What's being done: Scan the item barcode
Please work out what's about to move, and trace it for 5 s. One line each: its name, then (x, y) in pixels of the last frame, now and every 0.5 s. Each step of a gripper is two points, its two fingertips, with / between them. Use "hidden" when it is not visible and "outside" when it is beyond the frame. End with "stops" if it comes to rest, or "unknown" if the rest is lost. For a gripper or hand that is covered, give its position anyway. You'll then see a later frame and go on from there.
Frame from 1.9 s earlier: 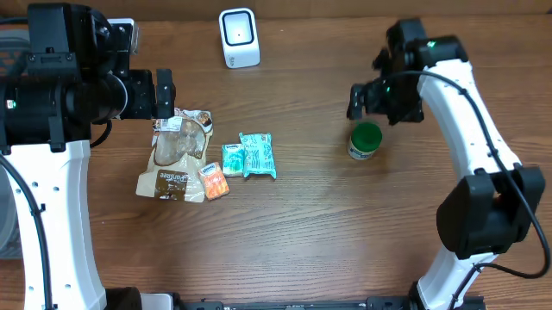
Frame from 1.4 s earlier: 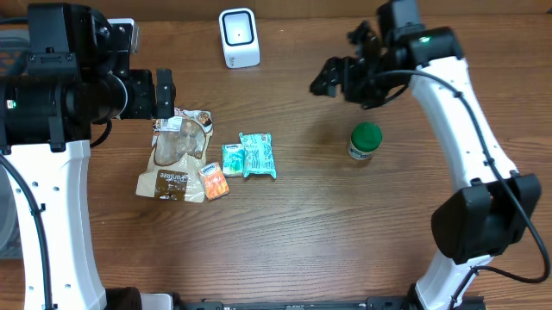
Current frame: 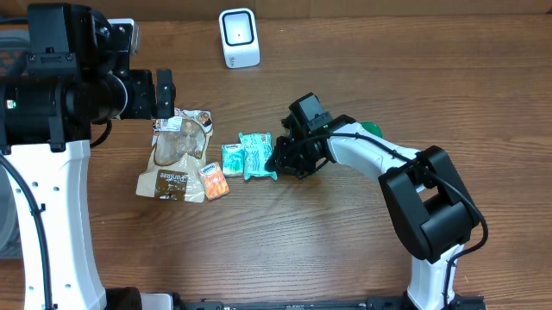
teal wipes packet: (258, 156) (268, 156) (272, 156) (272, 156) (270, 155) (267, 154) (285, 132) (300, 135) (293, 109) (261, 43) (247, 7)
robot's right gripper: (270, 168)/(275, 169) (285, 157)/(285, 157) (277, 150)/(313, 144) (280, 156)/(303, 163) (277, 155)/(292, 162) (283, 157)/(284, 157) (299, 132)/(299, 132) (315, 134)/(315, 134) (324, 134)/(324, 134) (287, 49)/(287, 49) outside

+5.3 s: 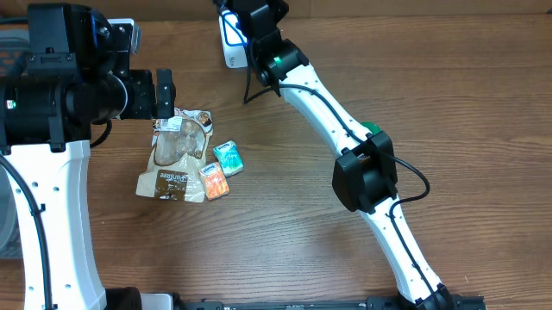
teal wipes packet: hidden hidden hidden hidden (273, 5) (313, 78) (327, 136) (333, 148) (346, 150) (359, 148) (368, 147)
jar with green lid: (365, 141) (365, 141) (365, 141) (365, 141) (365, 141) (365, 141) (365, 141) (365, 141) (374, 141) (389, 142) (399, 143)
robot's right gripper: outside outside (250, 2)/(250, 2) (250, 2)/(250, 2) outside (344, 81)/(345, 81) (340, 133)/(340, 133) (344, 151)/(344, 151) (359, 142)/(359, 142) (378, 140)/(378, 140) (382, 140)/(382, 140)

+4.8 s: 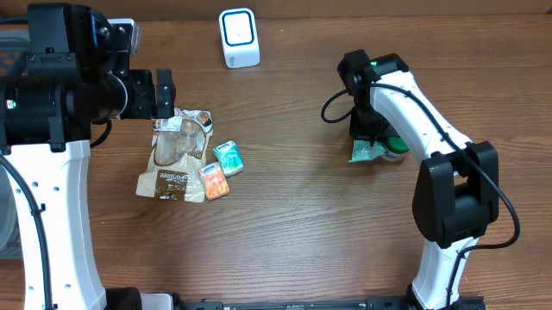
teal wipes packet: (367, 147) (369, 146) (355, 146) stops
robot's right gripper: (381, 140)/(381, 140) (381, 139)/(385, 139) (379, 142)/(393, 142) (354, 115)/(370, 115) (335, 141)/(345, 141) (336, 152)/(346, 152) (347, 147)/(349, 147) (325, 166)/(325, 166) (341, 169)/(341, 169) (352, 168)/(353, 168) (332, 127)/(339, 128)

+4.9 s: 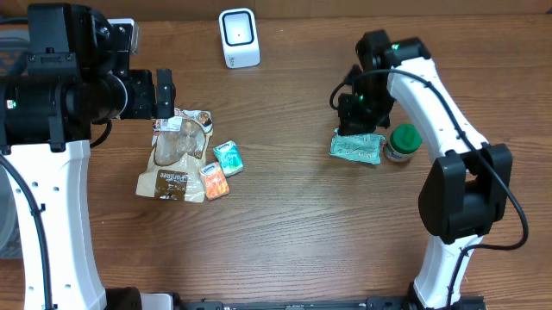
small teal tissue pack: (229, 158) (229, 158) (229, 158) (229, 158) (229, 158) (236, 161) (249, 166) (264, 165) (275, 145) (281, 116) (285, 101)
robot's right gripper: (339, 131)/(344, 132) (309, 133)/(319, 134) (303, 140)/(313, 141) (277, 140)/(289, 139) (236, 153)/(248, 151) (235, 163)/(244, 162) (247, 168)/(247, 168) (279, 165)/(279, 165) (287, 157)/(287, 157) (293, 118)/(293, 118) (295, 108)/(295, 108)

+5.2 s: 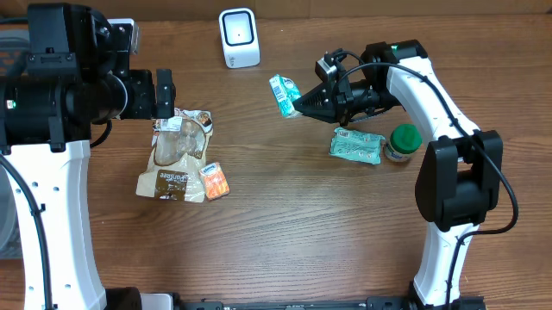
small teal tissue pack: (286, 96) (286, 108) (300, 70) (281, 53) (263, 36) (244, 19) (240, 22) (242, 14) (284, 38) (363, 115) (371, 140)
robot's right gripper: (295, 109)/(295, 109) (298, 119)/(298, 119) (309, 73)/(309, 73) outside (257, 19)/(257, 19) (254, 25)/(254, 25) (251, 26)/(251, 26) (254, 25)/(254, 25) (334, 52)/(334, 52) (373, 116)/(373, 117) (368, 141)/(387, 143)

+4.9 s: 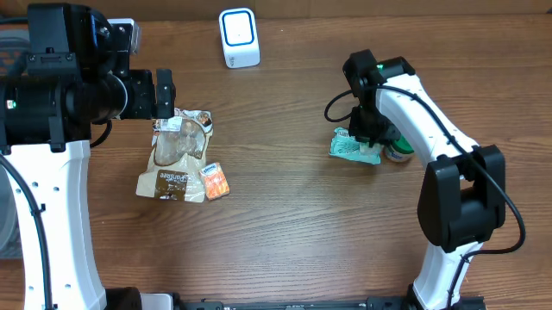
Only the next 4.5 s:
small orange tissue pack: (214, 181) (214, 181) (214, 181) (214, 181) (214, 181) (216, 180) (223, 173) (245, 141) (275, 114) (282, 109)
robot's right gripper: (369, 141)/(382, 142) (360, 124)/(382, 126) (274, 131)/(292, 132) (227, 174)/(243, 171) (221, 186)/(235, 184) (223, 193)/(223, 193) (236, 186)/(236, 186) (257, 150)/(257, 150) (286, 128)/(286, 128) (288, 127)/(288, 127)

